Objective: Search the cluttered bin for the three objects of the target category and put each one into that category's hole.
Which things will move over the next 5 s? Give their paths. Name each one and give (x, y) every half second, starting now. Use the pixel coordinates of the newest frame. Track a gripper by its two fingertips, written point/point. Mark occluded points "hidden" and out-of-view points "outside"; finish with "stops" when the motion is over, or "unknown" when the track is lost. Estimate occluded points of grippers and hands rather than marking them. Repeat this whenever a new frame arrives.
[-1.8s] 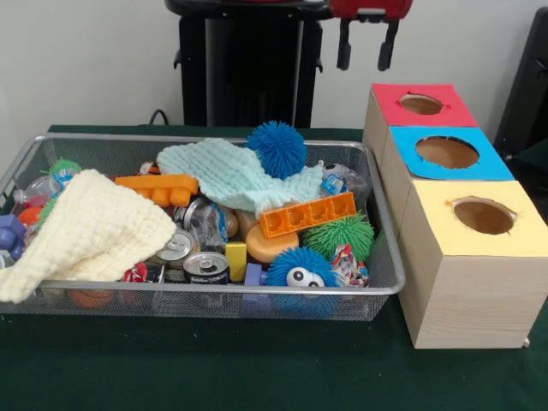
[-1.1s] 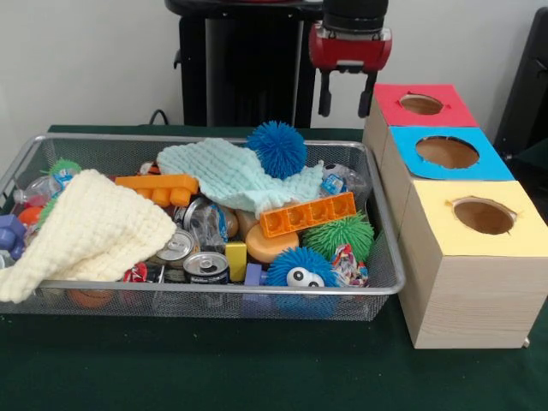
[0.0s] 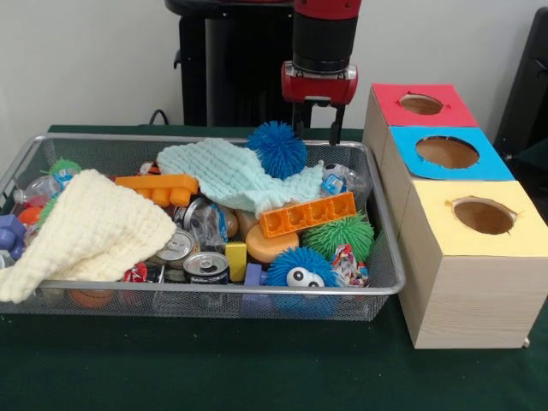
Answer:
gripper: (325, 144)/(298, 143) (327, 152)/(301, 151) (328, 170)/(301, 170) (333, 167)/(305, 167) (348, 157)/(319, 157) (361, 156)/(332, 156) (367, 163)/(339, 163) stops

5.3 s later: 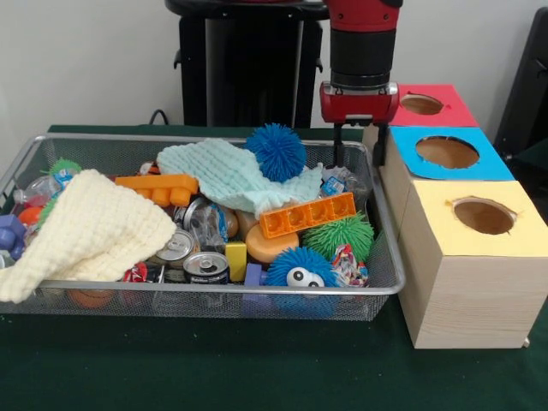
crushed clear plastic bottle with blue label: (336, 187) (336, 187) (336, 187) (336, 187) (336, 187) (336, 187) (336, 187) (336, 187) (336, 187) (336, 187) (325, 193)
gripper: (368, 166)/(340, 166) (370, 162)/(341, 161) (363, 162)/(333, 160) (357, 167)/(329, 165) (353, 176)/(325, 173) (338, 183)/(309, 180) (337, 184)/(308, 181) (359, 181)/(331, 179) (355, 177)/(327, 174) (338, 170)/(313, 164) (323, 178)/(296, 174)

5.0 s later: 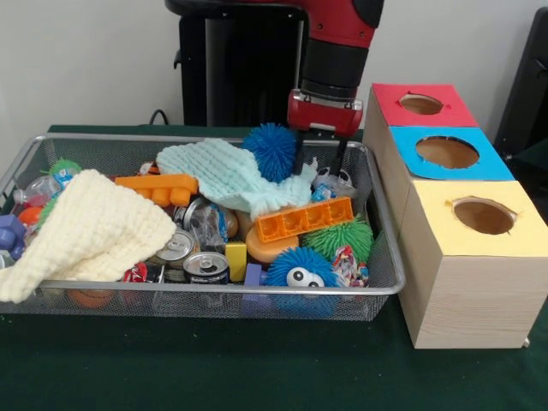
crushed clear plastic bottle with blue label: (325, 193) (325, 201) (331, 201) (334, 197) (334, 197) (334, 198) (334, 199) stops
gripper: (325, 176)/(299, 172) (324, 185)/(297, 182) (346, 186)/(318, 185) (356, 186)/(327, 185) (358, 185)/(329, 185) (358, 186)/(329, 186) (357, 191)/(329, 190) (356, 191)/(328, 190) (356, 191)/(328, 190) (352, 192)/(323, 191) (350, 196)/(321, 195)

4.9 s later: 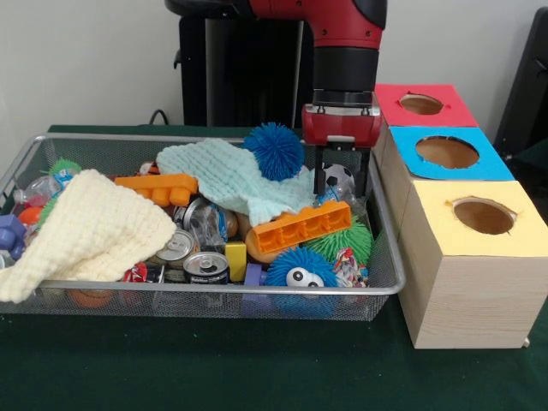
crushed clear plastic bottle with blue label: (332, 202) (333, 203) (333, 203) (333, 204) (330, 203) (328, 203) (330, 202) (330, 197) (328, 191) (334, 186) (334, 191)
gripper: (350, 196)/(320, 195) (356, 199)/(326, 198) (359, 204)/(330, 202) (357, 205)/(328, 201) (348, 208)/(332, 206) (342, 205)/(337, 205) (348, 203)/(343, 202) (343, 187)/(342, 187) (341, 173)/(340, 173) (344, 166)/(344, 166) (349, 151)/(349, 151)

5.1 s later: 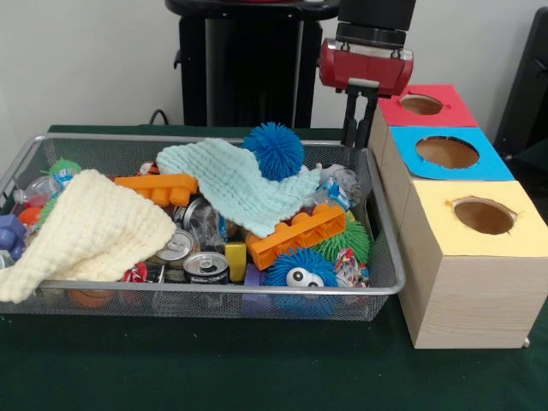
gripper: (351, 141)/(351, 141) (355, 138)/(345, 137) (358, 154)/(326, 149) (347, 173)/(316, 168) (327, 186)/(297, 181) (328, 191)/(298, 186) (341, 192)/(311, 188) (356, 193)/(326, 189) (351, 203)/(322, 198) (349, 204)/(320, 200) (345, 201)/(317, 196)

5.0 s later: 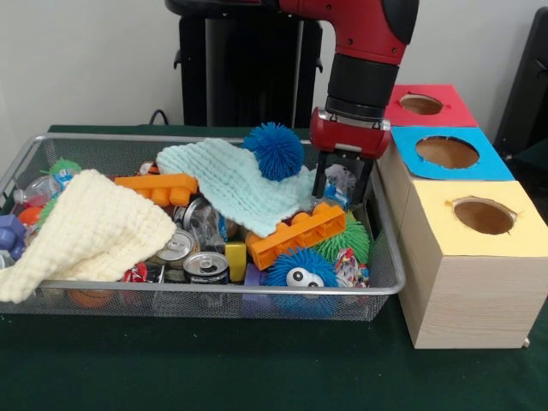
crushed clear plastic bottle with blue label: (332, 193) (329, 192) (328, 192) (330, 191) (335, 190) (339, 182) (341, 166) (347, 142) (365, 113) (385, 100) (396, 101)
gripper: (346, 201)/(318, 196) (340, 200)/(313, 195) (339, 200)/(312, 195) (325, 197)/(325, 197) (327, 195)/(327, 195) (332, 184)/(332, 184) (335, 160)/(335, 160) (348, 123)/(348, 123) (367, 93)/(367, 93) (390, 91)/(390, 91) (402, 100)/(402, 100)

